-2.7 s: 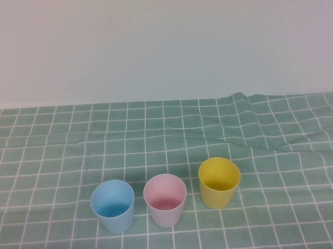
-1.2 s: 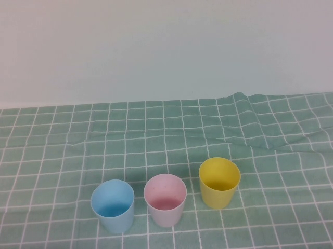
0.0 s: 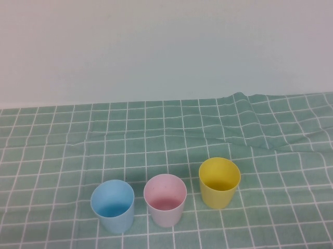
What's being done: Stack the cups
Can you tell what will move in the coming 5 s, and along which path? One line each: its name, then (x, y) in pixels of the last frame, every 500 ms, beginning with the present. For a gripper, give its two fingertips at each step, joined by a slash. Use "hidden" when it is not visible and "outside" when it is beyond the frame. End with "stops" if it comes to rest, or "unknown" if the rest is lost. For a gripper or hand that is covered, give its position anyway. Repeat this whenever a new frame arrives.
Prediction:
blue cup: (113, 206) (113, 206) (113, 206) (113, 206) (113, 206) (113, 206) (113, 206) (129, 170) (146, 154) (158, 180) (164, 192)
robot's left gripper: outside outside outside outside (50, 174)/(69, 169) (88, 189)/(106, 189) (93, 202)/(103, 202) (89, 178)/(89, 178) (136, 155)/(136, 155) (141, 169)/(141, 169) (137, 170)/(148, 173)

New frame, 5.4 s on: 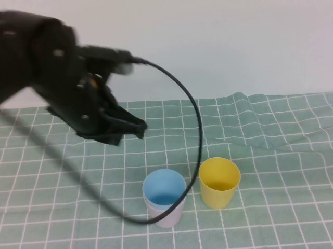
yellow cup: (219, 183) (219, 183) (219, 183) (224, 171) (207, 146) (173, 163) (166, 179) (164, 190) stops
robot's left gripper: (117, 140)/(117, 140) (70, 161)/(70, 161) (67, 170)/(67, 171) (54, 188)/(54, 188) (29, 171)/(29, 171) outside outside outside outside outside outside
robot's right gripper: outside (250, 161)/(261, 154) (231, 170)/(241, 164) (234, 178)/(237, 176) (228, 119)/(229, 119) (183, 156)/(185, 155) (180, 166)/(181, 165) (175, 171)/(185, 161) (246, 68)/(247, 67) outside outside

